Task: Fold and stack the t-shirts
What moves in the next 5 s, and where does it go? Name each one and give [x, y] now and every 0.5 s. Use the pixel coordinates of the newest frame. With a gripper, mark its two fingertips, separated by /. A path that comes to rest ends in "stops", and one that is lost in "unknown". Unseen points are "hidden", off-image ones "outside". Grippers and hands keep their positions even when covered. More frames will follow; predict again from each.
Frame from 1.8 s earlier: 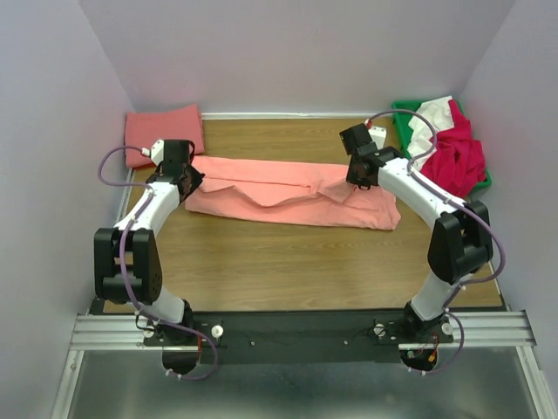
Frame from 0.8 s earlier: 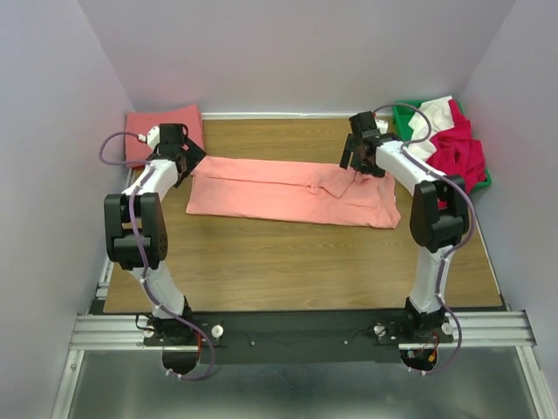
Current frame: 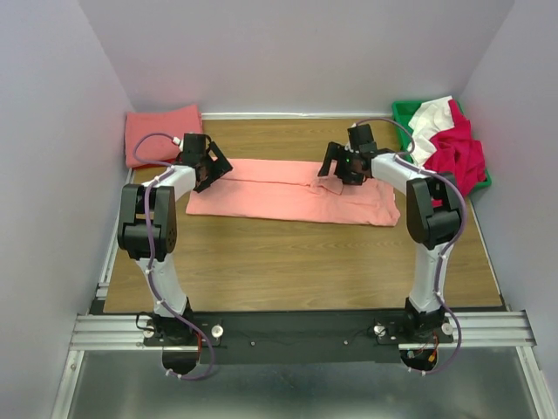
salmon pink t-shirt: [295, 191] [295, 191] [295, 191] [295, 186] [303, 198] [307, 199] [310, 200] stops
robot's left gripper: [210, 183]/[230, 169] [210, 186]/[229, 172] [208, 173]/[229, 160] [224, 183]/[245, 172] [271, 234]/[294, 231] [298, 269]/[323, 270] [252, 240]/[277, 234] [257, 267]/[265, 265] [263, 272]/[265, 272] [264, 279]/[264, 279] [263, 280]/[263, 280]
robot's right gripper: [319, 175]/[341, 182] [308, 149]/[327, 160] [324, 166]/[344, 178] [332, 170]/[351, 184] [319, 146]/[336, 157] [307, 131]/[324, 142] [303, 144]/[328, 149] [326, 198]/[352, 205] [326, 232]/[350, 239] [322, 274]/[346, 279] [321, 286]/[337, 290]

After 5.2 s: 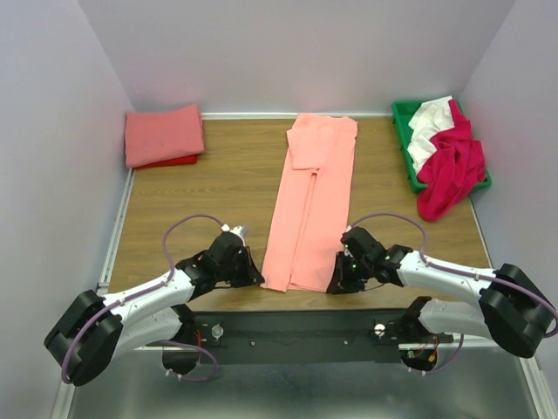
salmon pink t-shirt: [312, 203] [313, 192] [315, 180] [316, 172] [316, 170] [316, 170] [316, 169] [316, 169] [320, 166] stops
robot's left gripper: [264, 280]/[264, 280] [275, 263]/[275, 263] [292, 204]/[292, 204] [294, 169]/[294, 169] [294, 161]/[294, 161] [294, 162]/[294, 162] [276, 169]/[298, 166] [265, 195]/[287, 192] [264, 204]/[285, 201] [277, 210]/[296, 208] [287, 215]/[288, 215]
robot's right gripper: [328, 291]/[331, 291] [329, 278]/[329, 278] [325, 223]/[325, 223] [335, 191]/[335, 191] [336, 183]/[336, 183] [337, 181]/[337, 181] [328, 173]/[352, 181] [317, 174]/[339, 182] [335, 157]/[357, 166] [340, 199]/[361, 210] [343, 210]/[362, 221]

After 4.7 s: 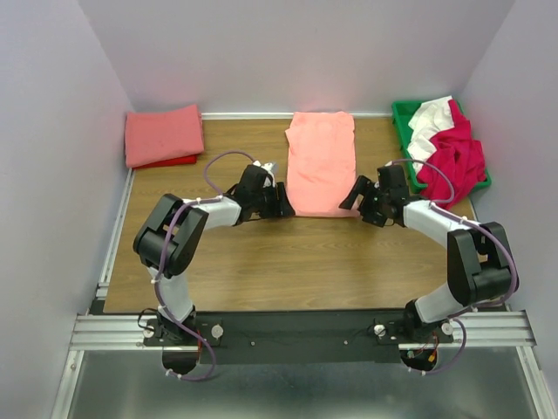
salmon pink t-shirt: [321, 165] [320, 168] [319, 170] [313, 187] [311, 198] [312, 190] [312, 186] [309, 182] stops
robot's left gripper: [283, 214]/[294, 213] [288, 213]/[288, 213] [286, 214]/[286, 214] [275, 252]/[275, 252] [278, 229]/[278, 229] [280, 192]/[280, 192] [270, 162]/[270, 162] [272, 149]/[272, 149] [273, 144]/[273, 144] [261, 142]/[283, 135] [278, 160]/[299, 156]
robot's right gripper: [341, 206]/[362, 218] [346, 211]/[359, 219] [352, 217]/[352, 217] [347, 246]/[347, 246] [353, 228]/[353, 228] [359, 191]/[359, 191] [350, 167]/[350, 167] [348, 156]/[348, 156] [341, 151]/[341, 151] [330, 137]/[349, 148] [317, 158]/[334, 167]

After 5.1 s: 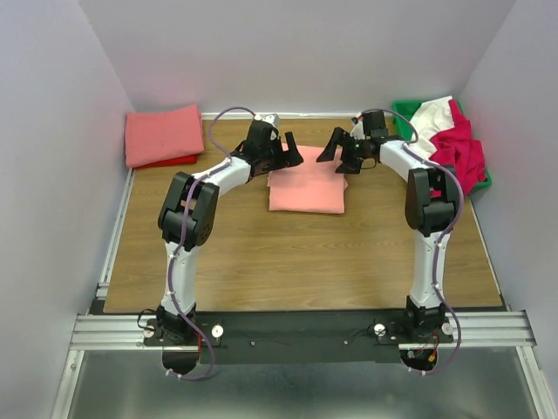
salmon pink t-shirt: [307, 179] [307, 181] [290, 204] [290, 204] [290, 204] [291, 202] [274, 184] [234, 155] [199, 135] [190, 119] [173, 102]
robot's left gripper: [280, 165]/[301, 161] [279, 176]/[299, 172] [258, 195]/[280, 191] [247, 201]/[271, 195] [249, 199]/[273, 195] [267, 195]/[272, 194] [257, 175]/[257, 175] [213, 133]/[213, 133] [180, 112]/[180, 112] [179, 98]/[179, 98] [157, 80]/[157, 80]
robot's right gripper: [317, 162]/[334, 171] [314, 165]/[331, 173] [300, 186]/[319, 192] [323, 187]/[345, 193] [325, 198]/[346, 204] [326, 201]/[347, 206] [332, 202]/[355, 207] [336, 204]/[360, 208] [337, 210]/[362, 215] stops

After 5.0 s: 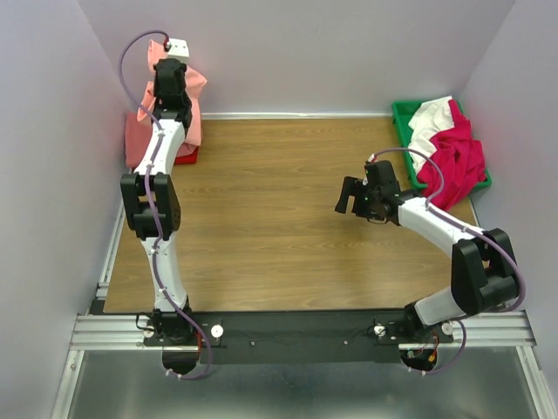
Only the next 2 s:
salmon pink t-shirt: [173, 102] [170, 120] [166, 126] stops
robot's left gripper: [158, 80]/[158, 80] [152, 106]/[152, 106] [125, 107]/[151, 109] [132, 74]/[162, 70] [230, 163]/[258, 158]
robot's right gripper: [337, 208]/[363, 213] [336, 208]/[361, 213] [336, 208]/[361, 215] [341, 206]/[366, 214] [354, 216]/[379, 227]

